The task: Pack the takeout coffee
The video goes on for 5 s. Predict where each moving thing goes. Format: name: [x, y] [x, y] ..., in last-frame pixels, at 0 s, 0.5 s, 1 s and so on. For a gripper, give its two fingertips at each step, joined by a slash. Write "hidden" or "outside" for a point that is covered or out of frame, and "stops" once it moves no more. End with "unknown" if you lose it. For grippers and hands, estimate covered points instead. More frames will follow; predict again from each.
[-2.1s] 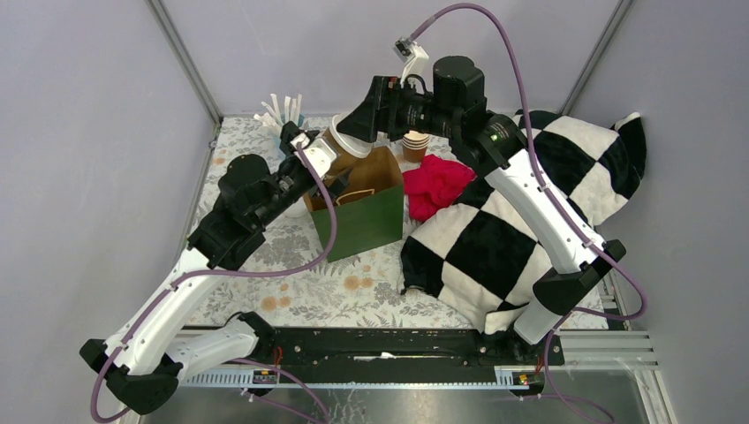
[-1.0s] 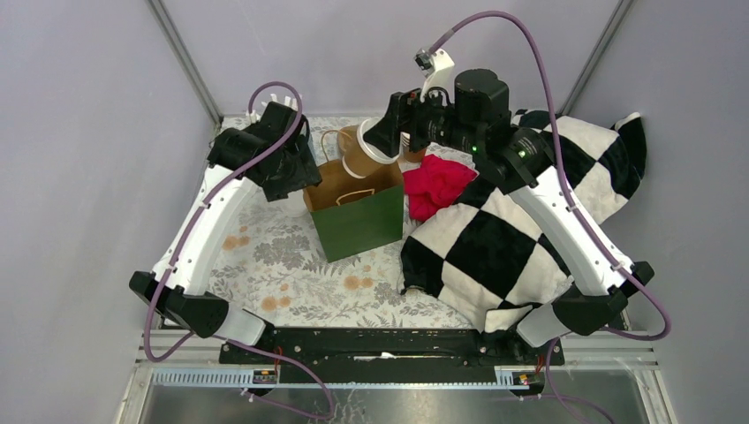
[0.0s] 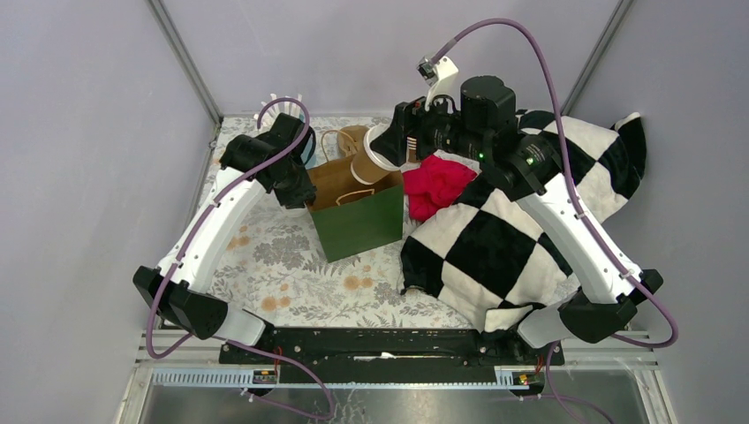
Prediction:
brown coffee cup with white lid: [376, 156] [382, 178] [377, 190] [361, 214] [351, 233] hidden hidden hidden hidden hidden hidden
green paper bag: [355, 205] [357, 206] [355, 207] [351, 219] stops
robot's left gripper: [305, 204]/[310, 202] [314, 205]/[314, 205] [307, 202]/[307, 202] [306, 213]/[306, 213] [303, 220]/[303, 220] [300, 219]/[300, 219] [299, 220]/[299, 220] [301, 220]/[301, 220] stops
robot's right gripper: [372, 144]/[397, 129] [379, 179]/[396, 152] [380, 201]/[387, 164] [356, 242]/[355, 202] [349, 245]/[346, 205] [352, 251]/[344, 214] [358, 261]/[348, 227] [368, 261]/[360, 225] [360, 262]/[350, 228] [366, 264]/[355, 230] [353, 256]/[341, 225]

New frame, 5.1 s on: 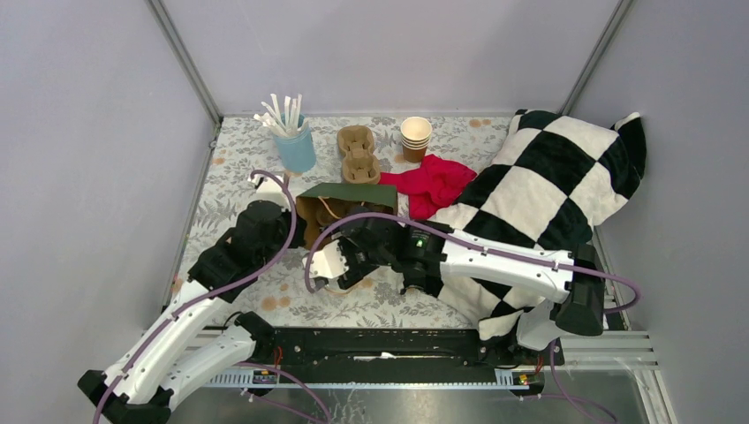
robot's left gripper: [305, 222]/[305, 222] [306, 229]/[306, 229] [310, 231]/[310, 231] [299, 235]/[299, 235] [296, 235]/[296, 235] [300, 237]/[300, 237] stops
robot's right gripper: [350, 255]/[339, 224] [356, 242]/[347, 212] [348, 238]/[337, 206] [352, 248]/[340, 218] [357, 245]/[347, 215] [353, 243]/[342, 214] [355, 244]/[344, 215] [350, 237]/[342, 208] [356, 225]/[350, 196] [353, 228]/[350, 199] [352, 221]/[354, 193]

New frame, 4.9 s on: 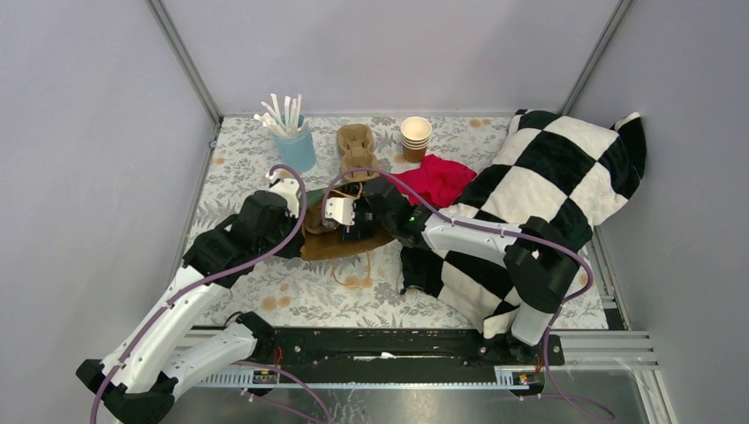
green paper bag: [348, 220] [348, 217] [348, 215] [348, 213] [350, 214] [353, 235] stops
robot's right gripper: [352, 221]/[354, 192] [347, 215]/[353, 186] [346, 214]/[352, 185] [346, 214]/[352, 186] [353, 228]/[358, 199] [360, 255]/[363, 226] [364, 265]/[364, 237] [366, 270]/[362, 241] [366, 267]/[363, 238] stops

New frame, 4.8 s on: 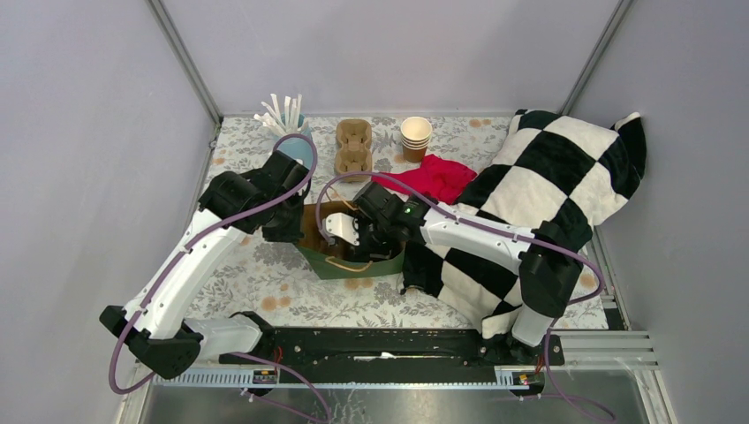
robot's left gripper: [296, 239]/[296, 239] [296, 238]/[296, 238] [299, 235]/[299, 235] [301, 234]/[301, 234] [301, 233]/[301, 233] [301, 233]/[301, 233] [299, 229]/[302, 229] [277, 190]/[312, 187] [260, 123]/[284, 109] [275, 96]/[288, 91] [280, 94]/[287, 91]
robot's right gripper: [369, 266]/[366, 237] [369, 266]/[366, 237] [371, 266]/[370, 233] [367, 267]/[368, 233] [367, 262]/[371, 228] [362, 247]/[370, 211] [365, 207]/[387, 169] [398, 164]/[437, 137] [419, 179]/[458, 152] [434, 198]/[472, 169] [436, 197]/[473, 169]

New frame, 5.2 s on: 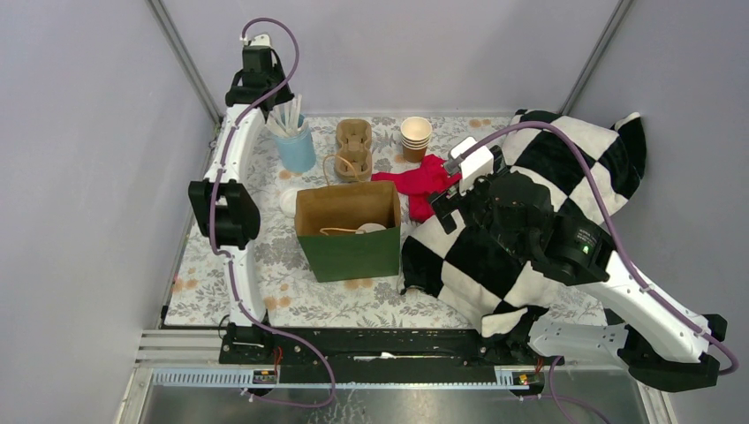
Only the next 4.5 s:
white wrapped straw: [277, 123] [279, 124] [274, 112] [255, 63] [290, 120] [294, 150] [306, 189] [330, 223] hidden hidden
robot's left gripper: [281, 93]/[287, 92] [285, 96]/[285, 96] [279, 79]/[279, 79] [227, 5]/[227, 5] [274, 68]/[274, 68] [284, 104]/[284, 104] [298, 147]/[298, 147] [344, 205]/[346, 205] [309, 152]/[344, 156] [266, 128]/[306, 128]
robot's right gripper: [435, 197]/[472, 169] [434, 197]/[471, 169] [434, 197]/[470, 169] [429, 196]/[466, 167] [426, 195]/[461, 165] [421, 197]/[456, 167] [418, 199]/[453, 170] [413, 202]/[447, 173] [438, 179]/[481, 161] [464, 161]/[512, 153]

